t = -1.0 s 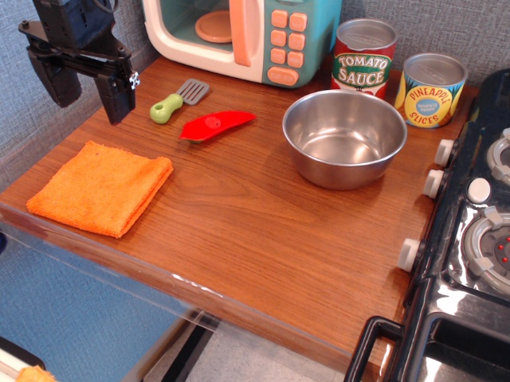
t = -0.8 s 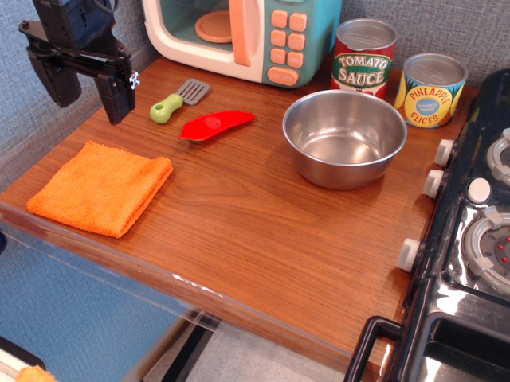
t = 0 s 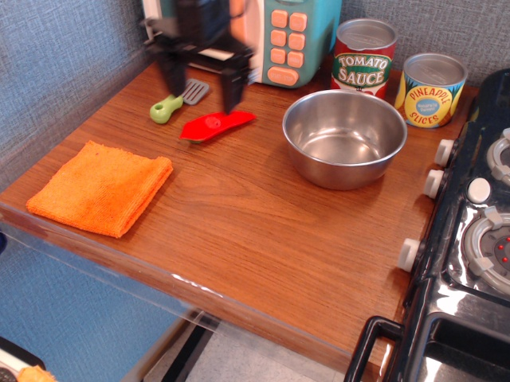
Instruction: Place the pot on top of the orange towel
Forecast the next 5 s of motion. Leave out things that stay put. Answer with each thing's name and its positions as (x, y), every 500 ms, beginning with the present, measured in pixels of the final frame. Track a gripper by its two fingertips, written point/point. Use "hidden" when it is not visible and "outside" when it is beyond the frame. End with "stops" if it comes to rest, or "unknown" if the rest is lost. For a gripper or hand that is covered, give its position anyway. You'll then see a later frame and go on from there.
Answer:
stainless steel pot: (344, 139) (344, 139) (344, 139) (339, 143) (333, 72) (162, 76) (61, 127) (80, 155) (96, 161) (84, 169) (84, 169)
black robot gripper: (177, 95)/(229, 111) (236, 107)/(287, 117) (260, 146)/(303, 151) (270, 143)/(290, 145) (260, 76)/(273, 77) (93, 74)/(104, 80) (0, 124)/(4, 129) (18, 147)/(30, 153) (33, 146)/(49, 153) (24, 127)/(67, 141) (58, 64)/(111, 89)

